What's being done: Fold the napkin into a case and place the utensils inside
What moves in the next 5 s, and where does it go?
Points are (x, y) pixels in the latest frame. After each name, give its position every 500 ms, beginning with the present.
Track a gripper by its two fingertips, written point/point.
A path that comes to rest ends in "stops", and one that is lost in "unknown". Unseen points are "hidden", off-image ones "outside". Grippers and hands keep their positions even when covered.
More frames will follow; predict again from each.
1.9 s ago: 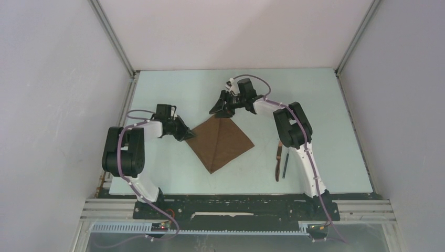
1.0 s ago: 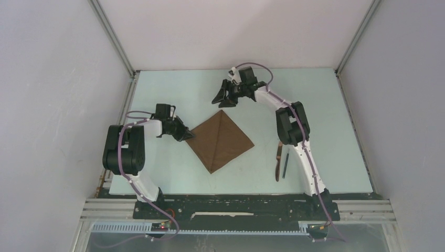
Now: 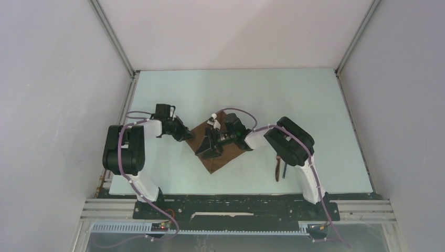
brown cloth napkin: (218, 141) (218, 141) (218, 141) (218, 141) (218, 141) (218, 141) (218, 141) (218, 140) (202, 143) (180, 149) (169, 157)
robot's left gripper: (194, 136)/(194, 136) (194, 136)/(194, 136) (183, 123)/(187, 119) (169, 133)/(175, 128) (167, 137)/(173, 132) (166, 138)/(172, 132) (170, 147)/(178, 138) (184, 152)/(189, 139) (190, 145)/(192, 137) (184, 139)/(184, 139) (151, 126)/(151, 126)
robot's right gripper: (195, 154)/(201, 158) (198, 165)/(204, 168) (203, 168)/(214, 162) (212, 171)/(218, 165) (207, 169)/(211, 165) (207, 171)/(212, 166) (212, 166)/(212, 166) (212, 163)/(212, 163) (212, 161)/(212, 161) (206, 163)/(206, 163) (165, 167)/(165, 167)

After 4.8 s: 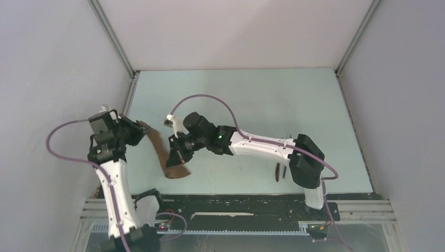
brown cloth napkin: (165, 153) (177, 164) (190, 154) (197, 149) (197, 149) (198, 149) (198, 149) (199, 149) (200, 150) (201, 150) (207, 151)
robot's left gripper: (148, 127)/(148, 127) (190, 133)/(190, 133) (208, 122)/(216, 118) (190, 131)/(201, 126) (185, 146)/(197, 141) (183, 146)/(195, 141) (183, 146)/(194, 140) (181, 146)/(192, 140) (177, 136)/(179, 133) (175, 137)/(177, 136) (173, 134)/(179, 128)
robot's right gripper: (167, 167)/(167, 167) (203, 165)/(203, 165) (228, 167)/(235, 167) (225, 160)/(230, 159) (225, 158)/(230, 157) (226, 159)/(228, 158) (227, 158)/(227, 158) (232, 157)/(232, 157) (220, 152)/(227, 150) (217, 159)/(223, 159) (229, 156)/(238, 154)

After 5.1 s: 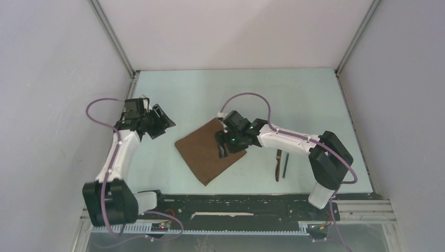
brown cloth napkin: (210, 151) (210, 151) (210, 151) (210, 151) (211, 150) (211, 148) (211, 148) (212, 147) (214, 144) stops
robot's left gripper: (165, 131)/(174, 124) (151, 134)/(164, 125) (152, 135)/(165, 126) (154, 139)/(166, 130) (166, 151)/(175, 140) (164, 145)/(173, 135) (161, 145)/(171, 134) (162, 145)/(171, 134) (180, 159)/(186, 145) (181, 157)/(186, 146) (183, 154)/(185, 148)
robot's right gripper: (221, 157)/(233, 152) (196, 186)/(204, 179) (198, 185)/(206, 178) (206, 178)/(206, 178) (204, 173)/(211, 167) (199, 177)/(206, 169) (203, 177)/(209, 171) (206, 172)/(206, 172) (214, 168)/(214, 168) (212, 165)/(212, 165) (214, 163)/(214, 163)

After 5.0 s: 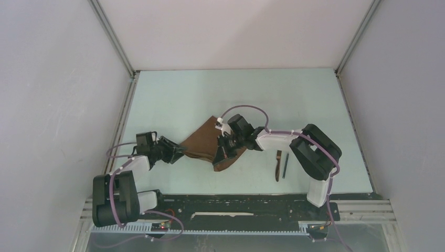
robot's left gripper: (183, 154)/(185, 148) (186, 140)/(186, 140) (204, 128)/(204, 128) (206, 130)/(206, 130) (206, 130)/(206, 130) (205, 131)/(208, 128) (208, 127)/(209, 126) (207, 127)/(207, 127) (207, 126)/(207, 126) (207, 126)/(207, 126) (206, 123)/(209, 119)
robot's right gripper: (214, 163)/(214, 163) (218, 160)/(218, 160) (227, 157)/(227, 157) (230, 157)/(230, 157) (228, 145)/(237, 143) (216, 152)/(222, 153) (216, 151)/(222, 152) (208, 150)/(214, 150) (195, 142)/(199, 142) (214, 157)/(218, 159) (233, 163)/(239, 165)

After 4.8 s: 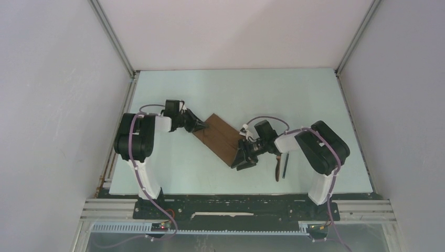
robot's left gripper: (207, 125)/(207, 125) (205, 114)/(211, 108) (206, 122)/(207, 120) (207, 118)/(207, 118) (207, 119)/(207, 119) (204, 119)/(205, 118) (202, 111)/(208, 105) (207, 142)/(215, 138) (208, 151)/(219, 149) (232, 154)/(246, 157) (230, 162)/(238, 164)
robot's right gripper: (231, 167)/(236, 169) (241, 135)/(248, 137) (242, 136)/(250, 139) (216, 128)/(223, 129) (198, 134)/(203, 135) (217, 145)/(224, 147) (245, 128)/(253, 131) (240, 137)/(245, 138) (230, 157)/(235, 160) (257, 141)/(266, 146) (259, 145)/(267, 151)

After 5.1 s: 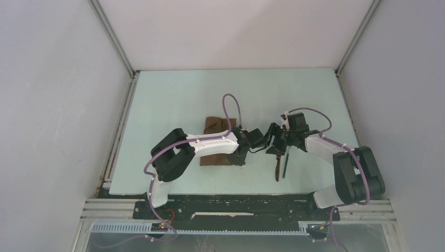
robot's left gripper: (232, 162)/(235, 163) (229, 157)/(229, 157) (231, 157)/(231, 157) (233, 157)/(233, 157) (237, 157)/(244, 158) (205, 150)/(213, 146) (213, 149)/(214, 149) (215, 148)/(216, 147) (204, 152)/(208, 149) (206, 147)/(207, 146) (207, 146)/(207, 146)
robot's right gripper: (256, 146)/(265, 152) (239, 140)/(247, 148) (228, 132)/(233, 139) (232, 133)/(234, 135) (234, 134)/(234, 134) (232, 134)/(232, 134) (222, 134)/(222, 134) (214, 137)/(214, 137) (215, 140)/(215, 140) (212, 142)/(212, 142) (210, 142)/(210, 142)

